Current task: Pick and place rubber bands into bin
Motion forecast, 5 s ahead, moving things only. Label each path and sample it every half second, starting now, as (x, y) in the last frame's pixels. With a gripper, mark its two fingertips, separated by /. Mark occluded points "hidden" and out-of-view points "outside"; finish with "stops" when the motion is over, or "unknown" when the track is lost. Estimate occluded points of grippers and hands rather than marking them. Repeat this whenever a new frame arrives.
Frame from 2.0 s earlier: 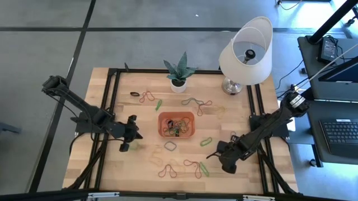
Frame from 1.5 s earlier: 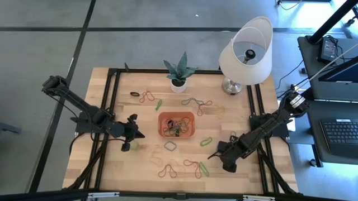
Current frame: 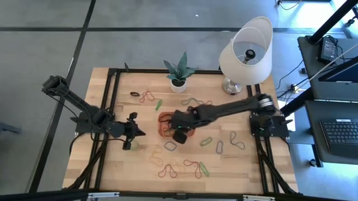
robot's left gripper: (146, 135)/(146, 135) (146, 135)/(146, 135) (146, 135)/(146, 135) (146, 135)/(146, 135) (146, 135)/(146, 135) (135, 138)/(134, 139) (132, 137)/(132, 142) (133, 143)/(133, 143) (148, 135)/(148, 135) (170, 122)/(170, 122) (169, 122)/(169, 123)
robot's right gripper: (179, 127)/(179, 127) (186, 124)/(186, 123) (183, 124)/(186, 120) (186, 121)/(188, 117) (203, 130)/(203, 130) (216, 133)/(216, 132) (216, 134)/(216, 134) stops

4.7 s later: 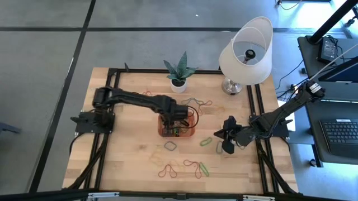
robot's left gripper: (170, 122)/(170, 122) (169, 122)/(169, 123) (169, 118)/(169, 123) (166, 109)/(167, 112) (153, 105)/(153, 105) (152, 97)/(152, 97) (147, 86)/(148, 87) (145, 92)/(147, 95) (145, 95)/(145, 95) (149, 90)/(149, 90) (168, 102)/(168, 102)
robot's right gripper: (214, 135)/(214, 135) (214, 136)/(214, 136) (214, 136)/(215, 136) (214, 136)/(214, 136) (213, 134)/(213, 134) (211, 127)/(211, 126) (210, 117)/(210, 116) (210, 113)/(210, 113) stops

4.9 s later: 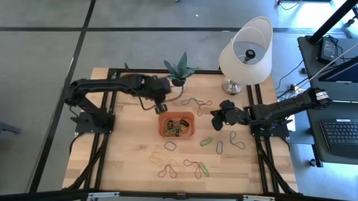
robot's left gripper: (165, 97)/(165, 97) (176, 121)/(176, 121) (174, 123)/(175, 126) (174, 117)/(176, 122) (159, 124)/(159, 124) (141, 126)/(141, 126) stops
robot's right gripper: (210, 113)/(211, 112) (209, 119)/(210, 118) (209, 120)/(210, 120) (209, 121)/(210, 121) (208, 123)/(208, 123) (195, 149)/(195, 149) (179, 167)/(180, 165) (177, 169)/(180, 163) (179, 169)/(181, 163) (181, 166)/(181, 166) (180, 158)/(180, 158)

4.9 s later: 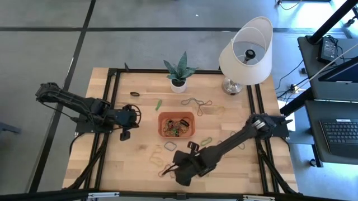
green rubber band: (159, 104) (159, 104) (159, 104) (159, 104) (159, 104) (159, 104) hidden hidden hidden (172, 87) (177, 93)
robot's left gripper: (139, 127)/(139, 127) (139, 127)/(139, 127) (139, 127)/(139, 127) (139, 127)/(139, 127) (141, 120)/(141, 120) (147, 111)/(147, 111) (154, 99)/(155, 102) (158, 101)/(160, 104) (160, 101)/(160, 102) (170, 84)/(170, 84) (179, 84)/(179, 84)
robot's right gripper: (181, 162)/(181, 162) (180, 132)/(180, 132) (184, 124)/(184, 124) (182, 126)/(183, 124) (189, 124)/(189, 122) (211, 121)/(211, 120) (215, 121)/(215, 121) stops

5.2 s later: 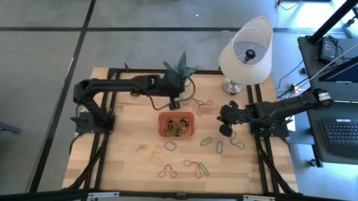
green rubber band: (181, 97) hidden hidden hidden hidden hidden (170, 126) stops
robot's left gripper: (182, 92)/(182, 92) (184, 117)/(184, 117) (172, 122)/(172, 122) (171, 121)/(173, 125) (170, 117)/(173, 121) (163, 132)/(163, 132) (147, 133)/(147, 133) (140, 135)/(140, 135) stops
robot's right gripper: (217, 119)/(217, 119) (217, 119)/(218, 119) (218, 119)/(219, 119) (216, 119)/(217, 119) (211, 118)/(212, 118) (212, 124)/(212, 124) (209, 134)/(209, 134) (192, 157)/(193, 155) (193, 167)/(195, 161) (194, 164)/(194, 163) (192, 157)/(192, 157)

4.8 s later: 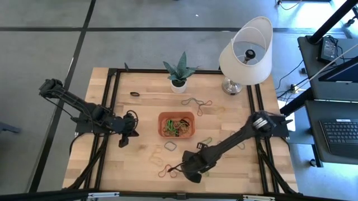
robot's left gripper: (139, 136)/(139, 136) (139, 136)/(139, 136) (139, 136)/(139, 136) (139, 136)/(139, 136) (139, 135)/(139, 135) (144, 129)/(144, 129) (139, 115)/(139, 116) (128, 99)/(132, 102) (132, 93)/(135, 98) (134, 96)/(135, 98) (142, 92)/(142, 92)
robot's right gripper: (195, 163)/(195, 163) (186, 141)/(186, 141) (173, 122)/(173, 122) (176, 126)/(177, 125) (178, 127)/(180, 122) (189, 124)/(190, 119) (217, 127)/(217, 124) (217, 124)/(217, 121) (215, 112)/(216, 110) (214, 111)/(216, 109) (212, 113)/(214, 111)

